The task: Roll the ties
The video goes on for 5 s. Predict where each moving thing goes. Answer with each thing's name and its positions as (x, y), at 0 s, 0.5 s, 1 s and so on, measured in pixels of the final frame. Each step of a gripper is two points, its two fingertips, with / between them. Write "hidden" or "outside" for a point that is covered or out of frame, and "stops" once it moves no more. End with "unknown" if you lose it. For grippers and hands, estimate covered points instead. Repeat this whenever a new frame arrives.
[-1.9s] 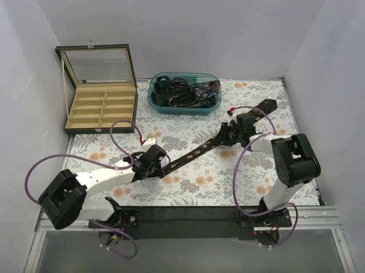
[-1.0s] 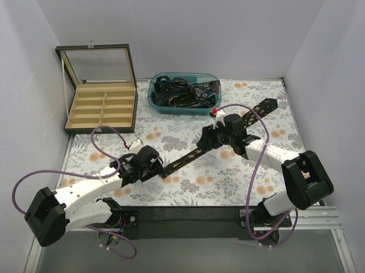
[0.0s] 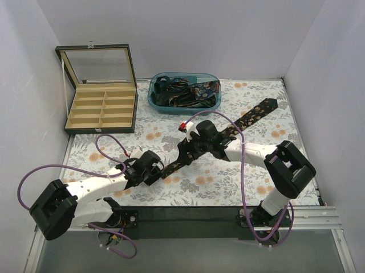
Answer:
robot's left gripper: (158, 178)/(163, 173) (159, 177)/(161, 175) (158, 172)/(159, 170) (156, 174)/(158, 173) (155, 175)/(157, 174) (154, 176)/(156, 175) (154, 176)/(155, 175) (161, 163)/(162, 162) (165, 162)/(167, 161) (156, 167)/(158, 166) (152, 175)/(154, 174)
robot's right gripper: (177, 161)/(184, 152) (174, 160)/(181, 150) (171, 158)/(176, 151) (169, 161)/(171, 158) (170, 165)/(172, 163) (170, 165)/(170, 164) (169, 170)/(170, 169) (168, 170)/(169, 169) (172, 171)/(172, 170) (170, 162)/(170, 162) (164, 166)/(165, 165)

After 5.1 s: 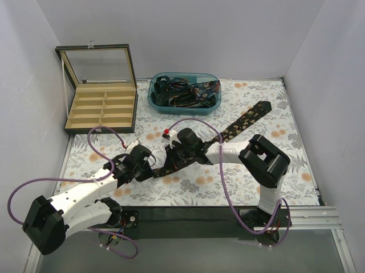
robot's left gripper: (152, 174)/(154, 174) (153, 173)/(155, 173) (161, 167)/(163, 166) (166, 163)/(170, 162) (168, 164)/(171, 162) (169, 163)/(173, 162) (172, 168)/(175, 166) (173, 168)/(174, 167) (174, 168)/(175, 167) (174, 168)/(175, 167) (164, 162)/(178, 161)
robot's right gripper: (164, 167)/(164, 166) (165, 171)/(165, 170) (164, 171)/(165, 171) (166, 172)/(167, 171) (169, 167)/(170, 166) (177, 161)/(180, 160) (176, 162)/(180, 160) (176, 168)/(179, 166) stops

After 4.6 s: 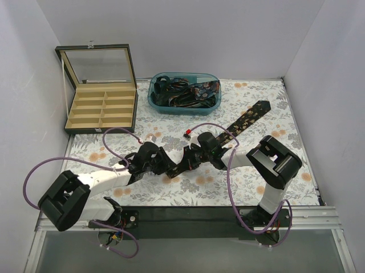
robot's left gripper: (171, 168)/(176, 165) (165, 166)/(179, 167) (166, 169)/(178, 174) (171, 170)/(177, 173) (173, 165)/(177, 168) (176, 164)/(180, 168) (176, 164)/(180, 168) (176, 164)/(180, 168) (175, 164)/(180, 169) (170, 164)/(181, 172) (160, 161)/(176, 158)
robot's right gripper: (177, 168)/(178, 167) (178, 167)/(178, 167) (178, 168)/(179, 167) (179, 167)/(180, 167) (182, 164)/(183, 163) (181, 153)/(185, 151) (181, 155)/(184, 155) (183, 161)/(185, 160) (183, 161)/(184, 161) (181, 162)/(181, 161) (178, 164)/(179, 163)

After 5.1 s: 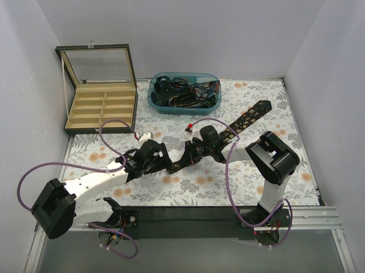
black floral tie: (222, 137) (222, 137) (222, 137) (221, 137) (216, 136) (212, 135) (214, 137) (222, 143) stops
robot's left gripper: (157, 167)/(171, 162) (162, 170)/(173, 164) (166, 171)/(174, 165) (168, 169)/(171, 167) (155, 154)/(158, 153) (151, 156)/(154, 155) (150, 156)/(153, 155) (154, 153)/(157, 152) (154, 156)/(157, 156) stops
robot's right gripper: (178, 163)/(179, 163) (178, 163)/(178, 163) (178, 163)/(178, 163) (177, 163)/(178, 163) (187, 146)/(191, 145) (218, 122)/(225, 121) (228, 128)/(233, 128) (241, 135)/(246, 136) (211, 136)/(225, 128) (183, 158)/(187, 142) (178, 162)/(179, 147)

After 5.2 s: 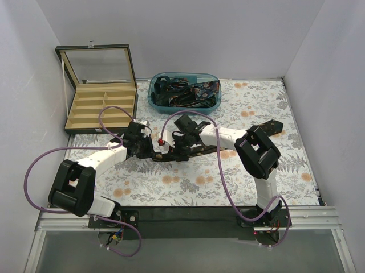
robot's left gripper: (153, 156)/(156, 156) (151, 157)/(157, 156) (151, 159)/(156, 158) (152, 159)/(155, 158) (151, 161)/(155, 160) (150, 161)/(153, 160) (151, 162)/(155, 161) (157, 162)/(163, 161) (159, 162)/(163, 162) (159, 161)/(165, 160) (162, 158)/(168, 156)
robot's right gripper: (177, 161)/(177, 151) (177, 160)/(176, 154) (177, 162)/(177, 153) (167, 153)/(170, 146) (162, 153)/(165, 152) (158, 158)/(160, 158) (156, 161)/(158, 161) (156, 163)/(157, 162) (161, 161)/(163, 160) (167, 156)/(170, 154) (167, 155)/(171, 154)

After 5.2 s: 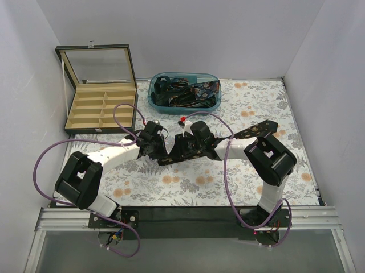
robot's left gripper: (163, 157)/(168, 156) (164, 158)/(166, 157) (164, 158)/(166, 157) (162, 158)/(167, 156) (150, 159)/(164, 154) (154, 162)/(166, 158) (156, 161)/(169, 157) (155, 151)/(170, 156) (161, 153)/(172, 164) (163, 159)/(168, 165) (165, 162)/(168, 166)

